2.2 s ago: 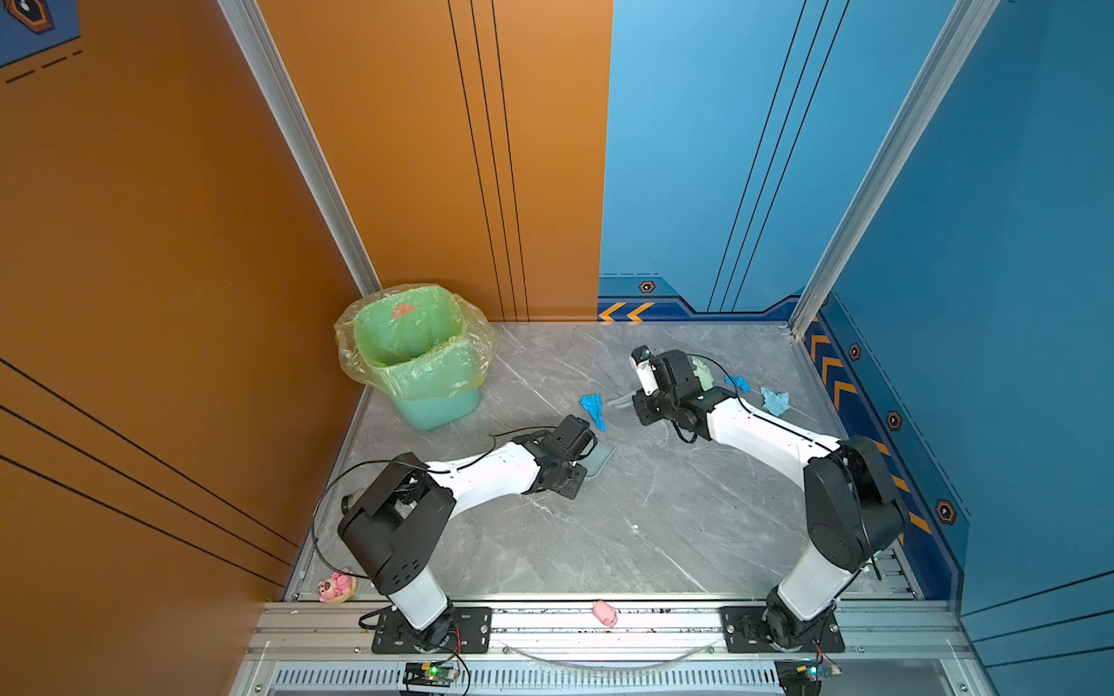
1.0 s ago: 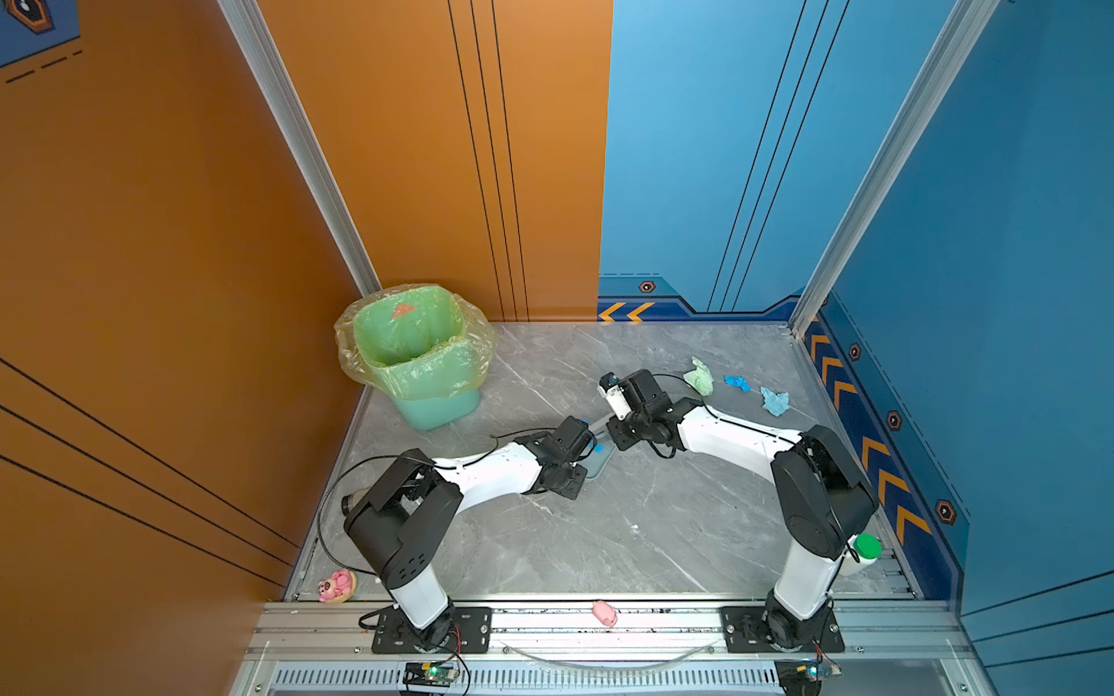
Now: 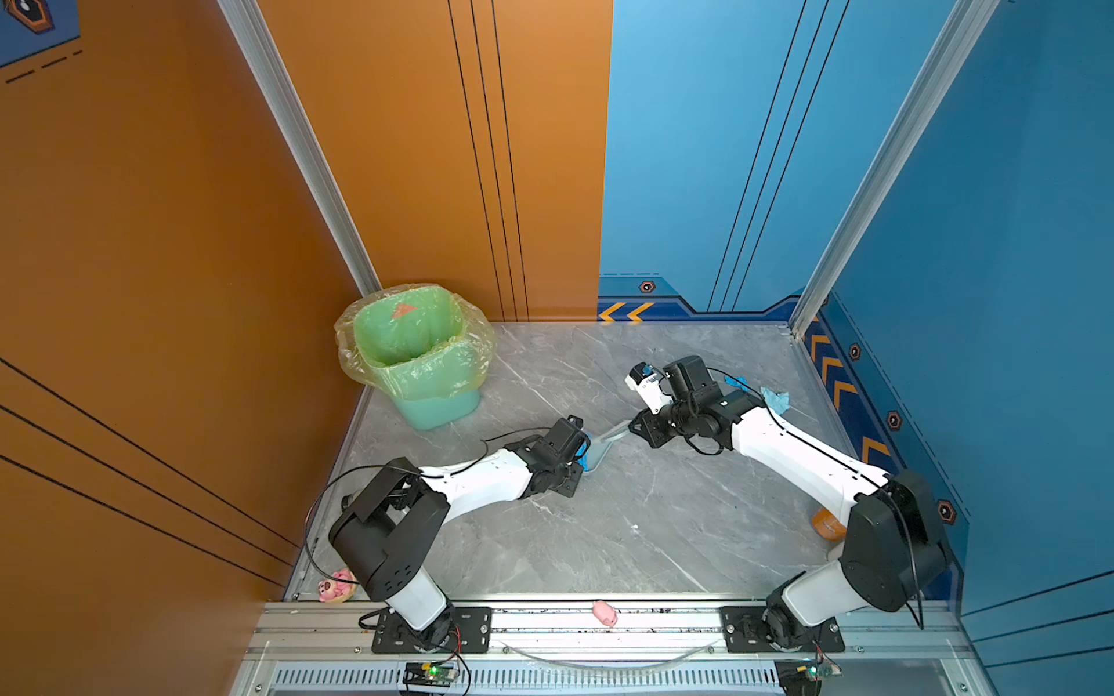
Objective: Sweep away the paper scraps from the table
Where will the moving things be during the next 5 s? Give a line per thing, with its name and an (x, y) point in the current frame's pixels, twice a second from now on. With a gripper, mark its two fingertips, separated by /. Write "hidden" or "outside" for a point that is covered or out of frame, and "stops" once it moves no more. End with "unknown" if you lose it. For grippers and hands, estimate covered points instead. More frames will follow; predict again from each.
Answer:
pale blue dustpan: (583, 456) (583, 425) (543, 376) (494, 331) (462, 315) (437, 303) (428, 292) (414, 285) (431, 277) (449, 268) (543, 331)
small hand brush: (621, 432) (653, 404) (655, 402) (654, 403) (649, 402) (649, 404) (648, 404) (648, 404) (659, 399) (672, 393) (724, 376)
bright blue paper scrap: (581, 454) (578, 421) (539, 373) (492, 331) (460, 317) (433, 310) (425, 299) hidden hidden hidden hidden
robot's left gripper: (561, 471)/(568, 473) (557, 445)/(564, 448) (524, 399)/(533, 400) (482, 362)/(491, 362) (462, 351)/(469, 349) (445, 336)/(450, 332) (441, 321)/(442, 315) (431, 306)/(428, 301) (427, 299)/(422, 294) (463, 301)/(464, 295) (539, 361)/(547, 360)
robot's right gripper: (631, 428)/(636, 425) (661, 405)/(667, 403) (665, 402)/(671, 400) (663, 404)/(669, 402) (658, 405)/(664, 403) (658, 405)/(664, 403) (656, 405)/(663, 403) (656, 405)/(662, 403) (657, 406)/(663, 404) (679, 396)/(686, 395) (733, 380)/(741, 382)

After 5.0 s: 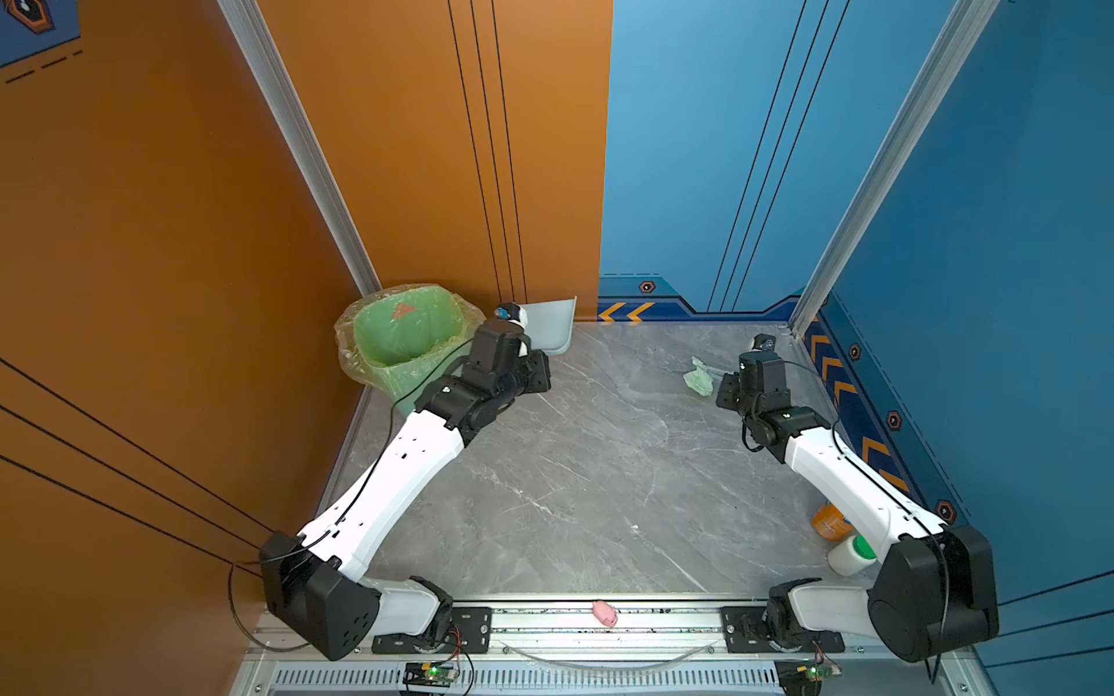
pale blue dustpan: (543, 331) (594, 381) (606, 421) (617, 439) (624, 445) (627, 445) (627, 445) (627, 445) (627, 445) (620, 440) (614, 438)
small hand brush: (724, 376) hidden hidden hidden hidden (681, 405) (661, 401) (665, 399) (656, 416) (649, 432) (654, 419)
light green paper scrap: (700, 376) (700, 376) (699, 376) (695, 376) (688, 378) (651, 405) (633, 414) (633, 414) (627, 419) (618, 425) (614, 423)
robot's left gripper: (539, 361)/(547, 360) (571, 407)/(578, 410) (581, 439)/(588, 443) (594, 460)/(600, 464) stops
robot's right gripper: (734, 380)/(741, 382) (740, 364)/(747, 367) (732, 368)/(739, 370) (718, 376)/(725, 378) (706, 386)/(712, 388) (675, 409)/(682, 411) (663, 403)/(669, 404) (677, 382)/(683, 383) (661, 410)/(667, 409) (657, 426)/(664, 424) (663, 418)/(670, 416)

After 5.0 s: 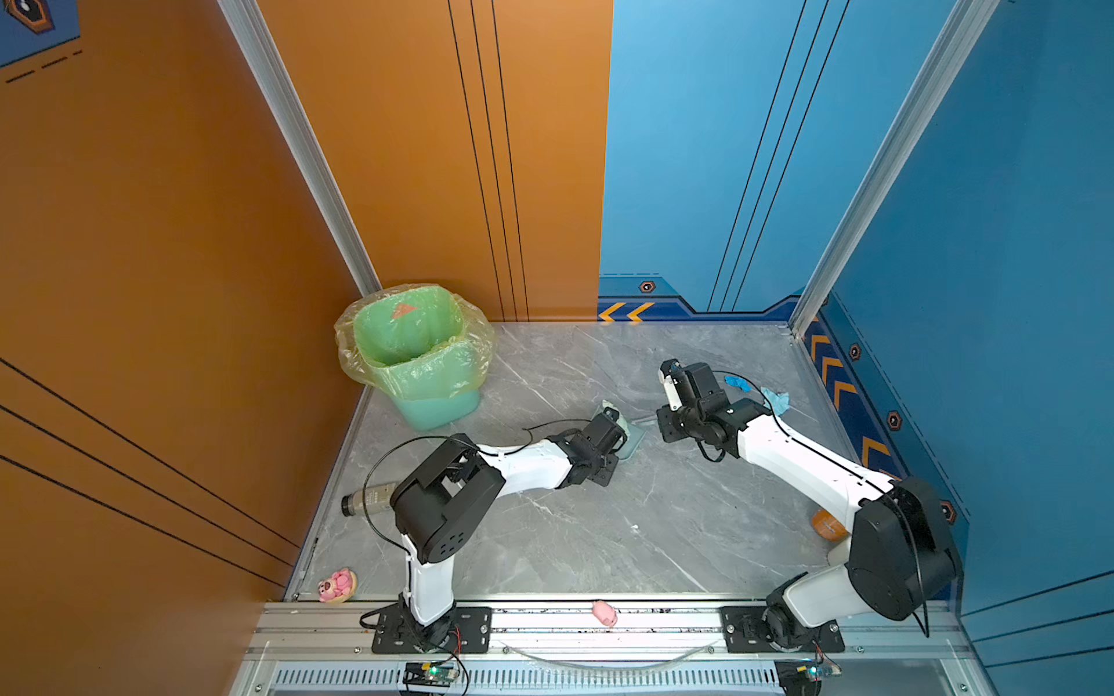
pale blue dustpan: (614, 438) (614, 438) (604, 438) (597, 433) (580, 407) (543, 372) (485, 343) (437, 325) (413, 320) (402, 320) (383, 320)
small hand brush: (654, 419) (642, 428) (637, 437) (646, 419) (656, 407) (656, 407) (650, 413) stops
light green paper scrap: (614, 423) (613, 426) (607, 430) (602, 425) (590, 398) (554, 367) (496, 337) (447, 317) (426, 315) (416, 318) hidden
robot's left gripper: (597, 458)/(603, 461) (597, 457)/(603, 460) (584, 456)/(591, 459) (578, 453)/(585, 455) (564, 431)/(571, 434) (530, 403)/(538, 405) (473, 377)/(482, 377) (434, 359)/(443, 358) (411, 356)/(420, 355) (396, 361)/(406, 360) (383, 352)/(393, 352)
robot's right gripper: (663, 418)/(670, 416) (645, 423)/(651, 421) (642, 435)/(648, 432) (652, 419)/(658, 416) (666, 409)/(672, 408) (666, 408)/(671, 407) (661, 413)/(666, 413) stops

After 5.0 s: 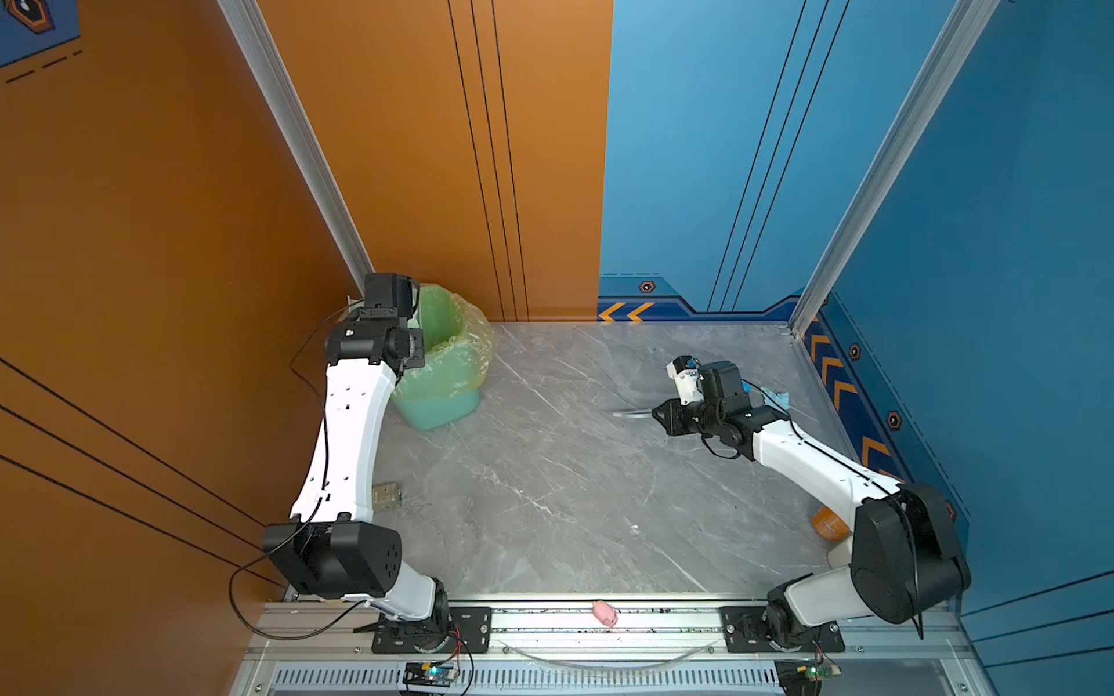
pale blue dustpan: (383, 320) (373, 317) (371, 311) (372, 309) (371, 308) (371, 307) (396, 305) (449, 303) (515, 312) (586, 349) (627, 387)
small hand brush: (644, 414) (642, 419) (642, 421) (642, 421) (643, 421) (645, 421) (655, 416) (673, 406) (719, 383) hidden hidden
robot's left gripper: (383, 352)/(393, 352) (371, 350)/(381, 351) (366, 346)/(375, 349) (364, 342)/(372, 346) (363, 337)/(371, 343) (363, 334)/(370, 339) (385, 328)/(393, 333) (430, 327)/(440, 329) (508, 341)/(516, 341) (572, 371)/(580, 373) (602, 405)/(608, 408)
robot's right gripper: (654, 413)/(660, 413) (653, 419)/(659, 419) (653, 421)/(659, 421) (653, 423)/(659, 422) (655, 424)/(660, 423) (655, 425)/(661, 425) (657, 424)/(662, 423) (675, 412)/(681, 412) (746, 383)/(753, 385) (782, 387)/(789, 391) (799, 394)/(807, 397)

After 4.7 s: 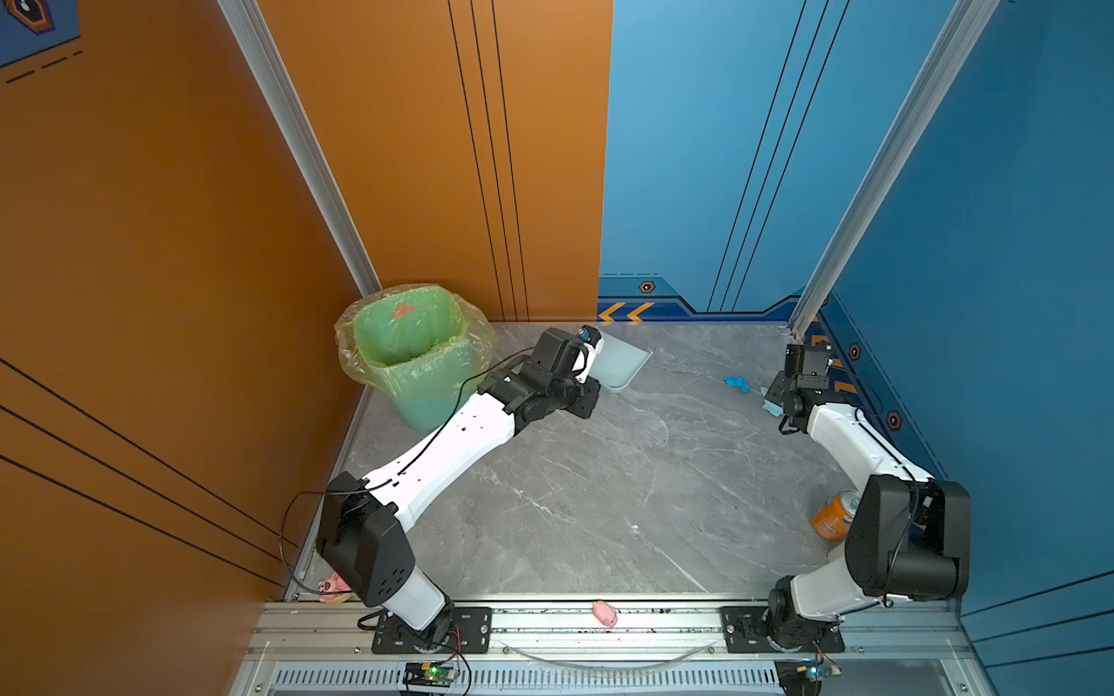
pale blue dustpan: (614, 364) (627, 401) (628, 433) (626, 444) (627, 447) (633, 452) (639, 458) stops
small hand brush: hidden hidden hidden hidden hidden (722, 417) (742, 402) (725, 412) (700, 425) (699, 424) (683, 438)
light blue paper scrap: (775, 400) (775, 400) (774, 400) (764, 398) (739, 405) (718, 411) (714, 412) (695, 421) (667, 441) (659, 445) (642, 452)
robot's left gripper: (591, 387)/(598, 390) (601, 416)/(608, 419) (603, 450)/(609, 454) (601, 463)/(607, 466) (600, 462)/(606, 466) (606, 466)/(611, 470) (613, 472)/(619, 477) stops
robot's right gripper: (793, 391)/(800, 394) (798, 396)/(805, 400) (791, 406)/(798, 409) (785, 410)/(792, 413) (743, 421)/(750, 423) (717, 425)/(724, 426) (756, 405)/(763, 407) (726, 421)/(733, 422) (700, 429)/(707, 430) (711, 425)/(718, 426) (682, 440)/(689, 439)

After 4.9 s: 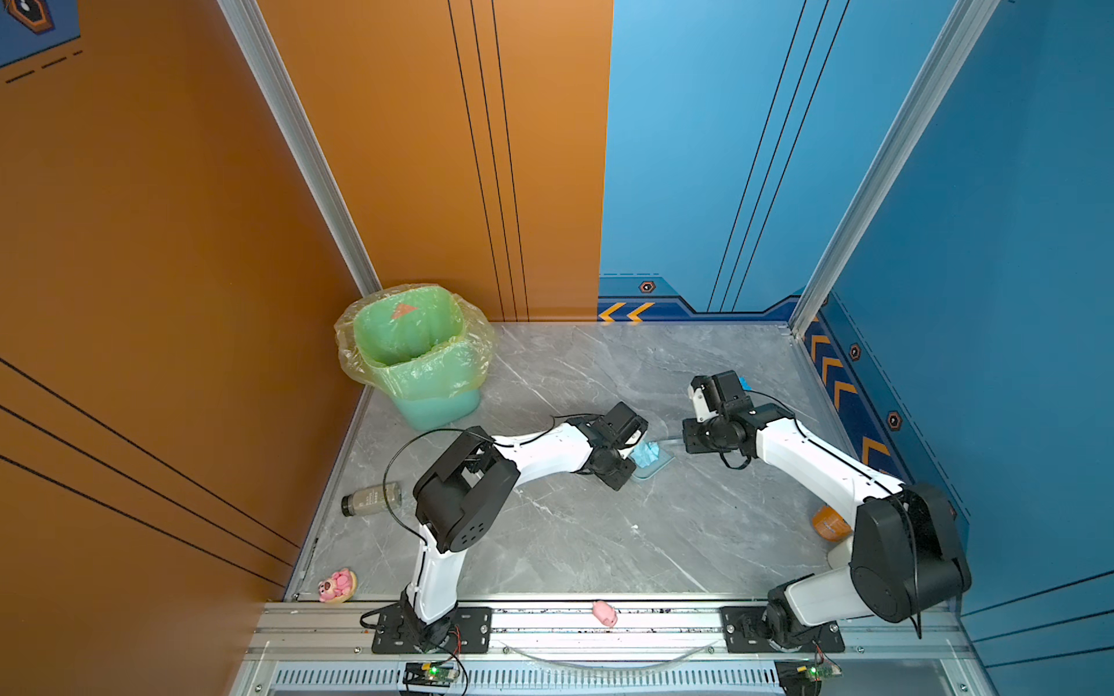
pale blue dustpan: (642, 456) (636, 453) (614, 427) (583, 384) (526, 356) (464, 331) (406, 309) (374, 300) (373, 297) (376, 301) (381, 303)
small hand brush: (682, 440) (685, 432) (690, 425) (697, 419) (695, 419) (691, 420) stops
light blue paper scrap: (644, 452) (633, 451) (610, 426) (579, 386) (527, 357) (469, 332) (423, 311) hidden hidden hidden hidden
robot's left gripper: (616, 470)/(622, 475) (616, 468)/(622, 472) (602, 449)/(608, 454) (564, 409)/(571, 413) (478, 365)/(487, 367) (408, 330)/(418, 331) (391, 335)/(400, 336) (365, 328)/(374, 332) stops
robot's right gripper: (686, 439)/(693, 439) (682, 436)/(689, 435) (703, 417)/(710, 417) (709, 417)/(716, 418) (705, 418)/(712, 419) (698, 422)/(705, 423) stops

